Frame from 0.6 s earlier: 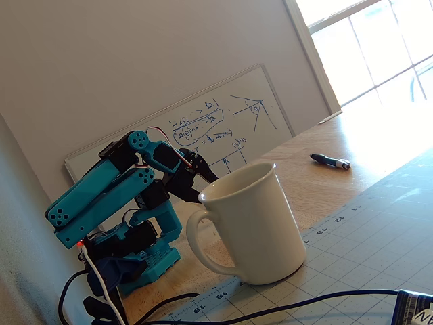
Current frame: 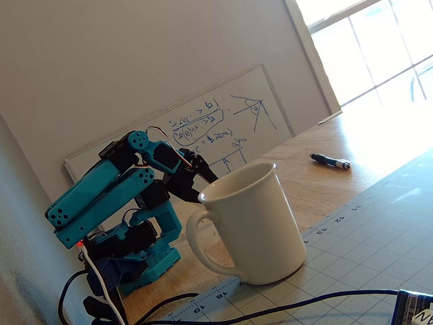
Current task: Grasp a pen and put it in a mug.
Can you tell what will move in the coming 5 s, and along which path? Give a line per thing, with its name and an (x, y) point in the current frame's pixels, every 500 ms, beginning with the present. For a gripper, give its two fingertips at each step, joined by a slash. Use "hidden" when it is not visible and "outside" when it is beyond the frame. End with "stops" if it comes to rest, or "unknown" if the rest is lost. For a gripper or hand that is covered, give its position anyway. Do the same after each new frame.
blue and silver pen: (330, 161) (330, 161) (330, 161) (330, 161) (330, 161) (330, 161) (330, 161) (329, 162) (323, 166) (304, 174) (285, 142)
gripper: (226, 204)/(227, 202) (228, 208)/(229, 207) (247, 187)/(261, 173) (281, 171)/(302, 152) (312, 161)/(333, 142) (319, 171)/(339, 152) (324, 173)/(344, 155) (323, 176)/(335, 165) (320, 177)/(324, 174) (304, 180)/(307, 178) (291, 152)/(292, 149)

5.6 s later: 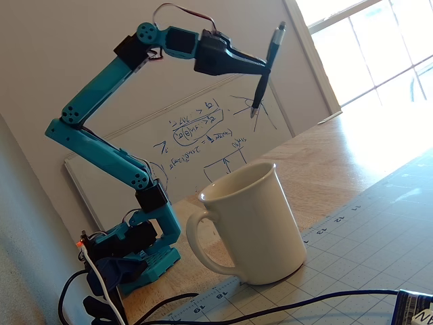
blue and silver pen: (267, 70) (229, 32) (208, 62) (198, 104) (218, 145) (238, 177) (258, 210) stops
gripper: (271, 64)/(270, 63) (227, 12)/(228, 12) (199, 48)/(203, 47) (199, 104)/(203, 103) (212, 135)/(217, 133) (219, 109)/(220, 109) (254, 86)/(254, 86) (250, 125)/(250, 124) (226, 161)/(226, 161) (224, 194)/(224, 193) (227, 202)/(227, 202)

